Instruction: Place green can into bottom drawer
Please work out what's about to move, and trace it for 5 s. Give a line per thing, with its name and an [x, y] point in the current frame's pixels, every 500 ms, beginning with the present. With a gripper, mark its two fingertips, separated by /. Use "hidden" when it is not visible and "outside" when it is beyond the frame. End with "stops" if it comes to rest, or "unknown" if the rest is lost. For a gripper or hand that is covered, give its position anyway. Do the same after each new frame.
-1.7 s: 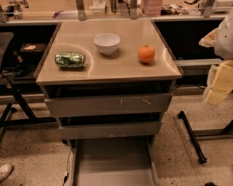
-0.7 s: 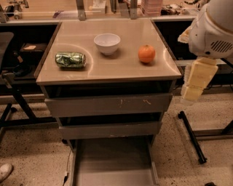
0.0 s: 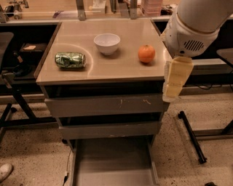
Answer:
robot gripper: [168, 100]/[161, 37] [149, 92]/[149, 35] [129, 82]/[133, 32] [117, 74]/[121, 29] [103, 69]/[107, 27] [84, 64]/[89, 25] [69, 62]/[74, 25] [65, 60]/[70, 27] [64, 60]/[68, 31] [63, 62]/[68, 34] [62, 66]/[67, 39]

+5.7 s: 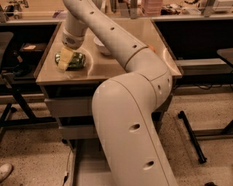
green can: [71, 60] [71, 60] [72, 60] [73, 60] [74, 60] [84, 70] [88, 76] [89, 79] [95, 89] [102, 104] [104, 110]
robot gripper: [61, 72]/[67, 44] [63, 73]/[69, 46] [66, 72]/[71, 49] [68, 71]/[72, 53] [70, 69]/[74, 56] [77, 80]/[82, 66] [81, 87]/[85, 72] [82, 90]/[87, 75] [87, 100]/[92, 86] [92, 115]/[100, 101] [94, 120]/[102, 106]

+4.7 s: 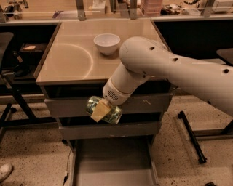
green can: [104, 110] [105, 118] [106, 141] [109, 152] [112, 164] [117, 172] [125, 175] [122, 175] [114, 172] [111, 171] [110, 170]
robot gripper: [94, 120]/[102, 106] [95, 127]/[102, 114] [95, 149]/[103, 138] [99, 159]/[107, 149] [102, 169]/[110, 159] [108, 176]/[115, 167] [116, 177]/[123, 170] [113, 176]/[120, 169] [106, 174]/[112, 167] [103, 172]/[108, 166] [102, 171]/[107, 165]

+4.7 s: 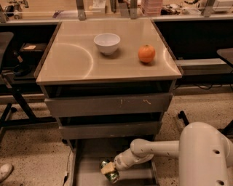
green can: [110, 171] [110, 170] [111, 169] [112, 168] [112, 167] [112, 166] [112, 166] [112, 166] [103, 171] [94, 175] [95, 175]
robot gripper: [102, 172]/[107, 166] [102, 170]/[107, 165] [103, 168]/[107, 163] [104, 166]/[108, 162] [104, 165]/[108, 161] [104, 164]/[108, 161] [104, 164]/[108, 161] [105, 164]/[108, 161] [102, 163]/[104, 159] [102, 159]/[104, 155] [111, 147]/[112, 146]

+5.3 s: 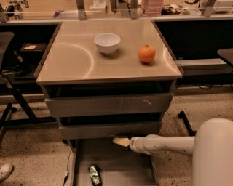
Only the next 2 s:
robot gripper: [113, 140]/[112, 143] [112, 139]/[112, 143] [116, 140]/[117, 143] [128, 142]/[132, 149] [139, 145]/[145, 153]

